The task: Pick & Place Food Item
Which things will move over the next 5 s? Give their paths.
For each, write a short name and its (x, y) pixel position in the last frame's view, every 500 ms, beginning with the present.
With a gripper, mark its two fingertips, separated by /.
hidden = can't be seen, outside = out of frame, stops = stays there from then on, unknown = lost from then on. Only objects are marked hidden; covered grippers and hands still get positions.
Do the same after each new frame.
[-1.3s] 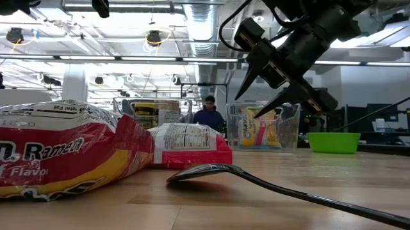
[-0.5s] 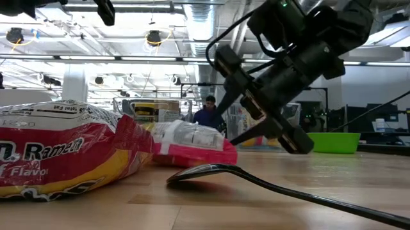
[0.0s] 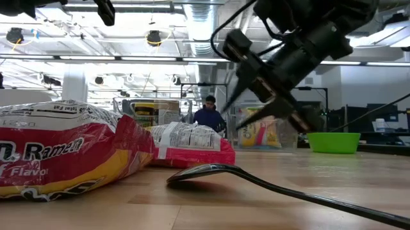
robot's right gripper: (221, 115)/(234, 129) (232, 143)/(246, 154) (214, 140)/(227, 153) (209, 134)/(221, 147) (208, 133)/(219, 146) stops

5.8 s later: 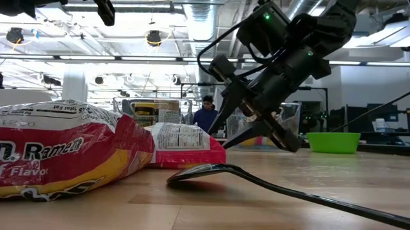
pink ramen packet: (179, 146) (179, 145) (163, 144) (167, 144) (177, 139) (193, 129) (203, 121) (212, 108) (216, 96) (221, 72) (226, 52)
robot's right gripper: (208, 136)/(219, 148) (198, 146)/(208, 157) (190, 152)/(191, 152) (190, 150)/(190, 150) (189, 121)/(189, 121) (205, 107)/(205, 107) (207, 84)/(207, 84) (212, 69)/(212, 69) (216, 55)/(216, 55) (223, 35)/(223, 35) (228, 14)/(228, 14)

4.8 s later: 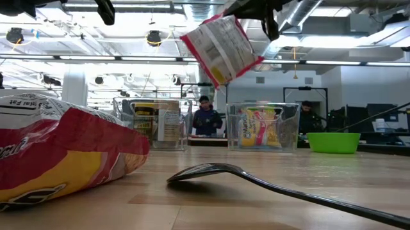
pink ramen packet: (222, 50) (232, 55) (246, 77) (256, 93) (257, 105) (252, 115) (253, 122) (256, 125) (258, 127) stops
robot's right gripper: (225, 16)/(225, 16) (232, 25)/(232, 25) (244, 51)/(244, 51) (252, 66)/(252, 66) (252, 75)/(252, 75) (243, 86)/(243, 86) (246, 95)/(246, 95) (259, 104)/(259, 104) (267, 100)/(267, 100) (272, 104)/(273, 104) (271, 104)/(277, 105)

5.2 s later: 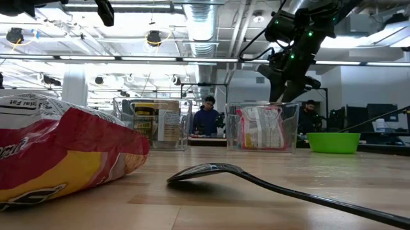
robot's right gripper: (270, 104)/(279, 105) (269, 96)/(280, 99) (269, 68)/(276, 74) (267, 33)/(267, 33) (275, 4)/(276, 6) outside outside outside outside outside outside

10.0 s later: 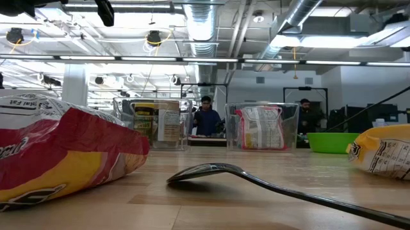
yellow ramen packet: (389, 151) (389, 151) (389, 151) (389, 151) (389, 151) (389, 151) (389, 151) (390, 150) (390, 146) (392, 144) (395, 143)

